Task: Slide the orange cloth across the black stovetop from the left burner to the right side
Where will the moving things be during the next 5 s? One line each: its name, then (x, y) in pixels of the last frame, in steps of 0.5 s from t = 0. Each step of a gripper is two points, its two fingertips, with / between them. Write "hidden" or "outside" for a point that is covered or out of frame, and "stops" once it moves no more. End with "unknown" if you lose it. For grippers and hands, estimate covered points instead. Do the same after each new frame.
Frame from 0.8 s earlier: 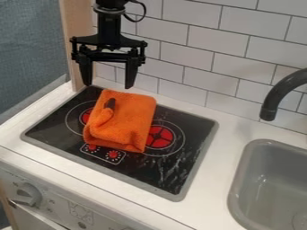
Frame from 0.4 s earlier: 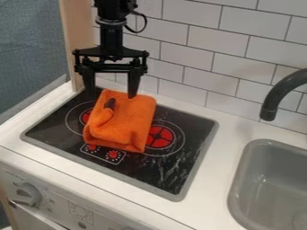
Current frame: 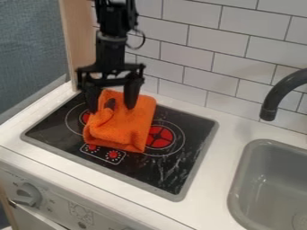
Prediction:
orange cloth: (121, 121) (121, 122) (122, 120) (123, 118) (125, 118) (126, 121) (131, 126) (151, 136) (163, 146) (163, 155) (165, 157)
black robot gripper: (93, 113)/(130, 109) (96, 128)/(127, 120) (95, 125)/(128, 120) (94, 123)/(128, 120) (96, 112)/(128, 120) (99, 115)/(124, 126) (101, 120)/(127, 131) (120, 130)/(148, 143) (130, 139)/(160, 154) (128, 142)/(161, 158) (129, 132)/(163, 148)

